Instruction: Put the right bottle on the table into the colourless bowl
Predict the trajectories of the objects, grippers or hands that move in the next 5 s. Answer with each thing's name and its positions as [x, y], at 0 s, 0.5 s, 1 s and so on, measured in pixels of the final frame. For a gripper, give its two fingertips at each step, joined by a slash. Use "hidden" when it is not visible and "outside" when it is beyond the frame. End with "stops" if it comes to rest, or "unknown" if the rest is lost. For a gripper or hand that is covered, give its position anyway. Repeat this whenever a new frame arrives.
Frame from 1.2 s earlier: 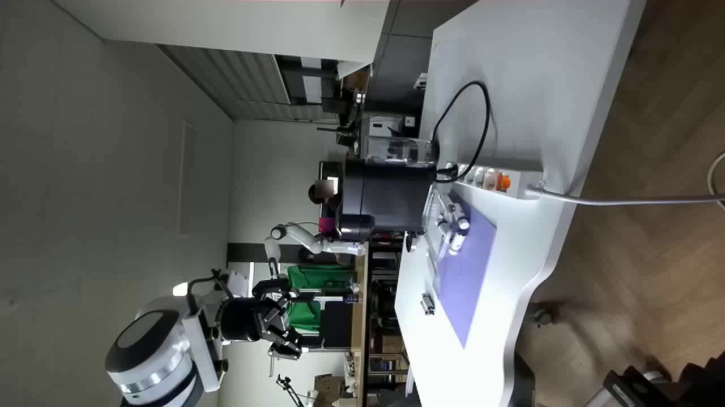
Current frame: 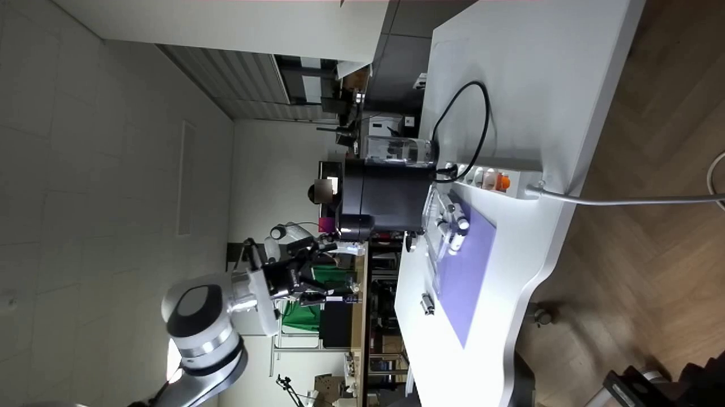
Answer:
gripper: [336, 246]/[343, 281] [370, 255]/[374, 285] [392, 278]/[394, 306] [391, 276]/[393, 303] [393, 273]/[394, 300] [406, 272]/[406, 298] [418, 278]/[418, 303] [423, 277]/[422, 301] stops

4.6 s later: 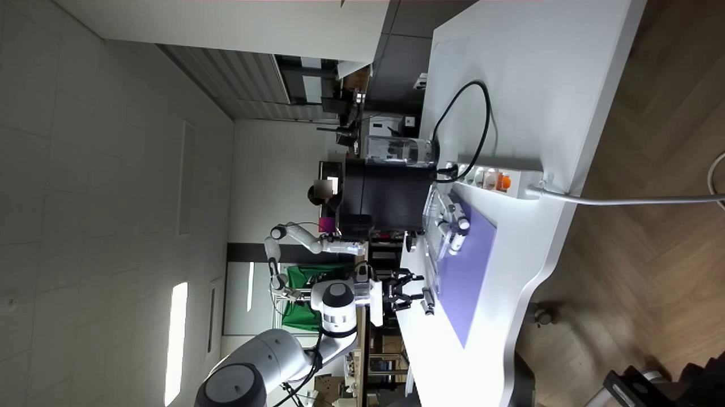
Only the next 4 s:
small bottle with dark cap: [429, 296] [429, 297] [428, 298] [429, 297] [430, 293] [428, 280] [424, 260] [420, 241] [421, 231]
gripper: [423, 278]/[423, 295] [423, 274]/[422, 299] [423, 275]/[423, 300] [426, 276]/[425, 300] [426, 278]/[425, 292] [427, 281]/[427, 288] [405, 268]/[405, 275] [403, 227]/[402, 233] [419, 207]/[418, 214]

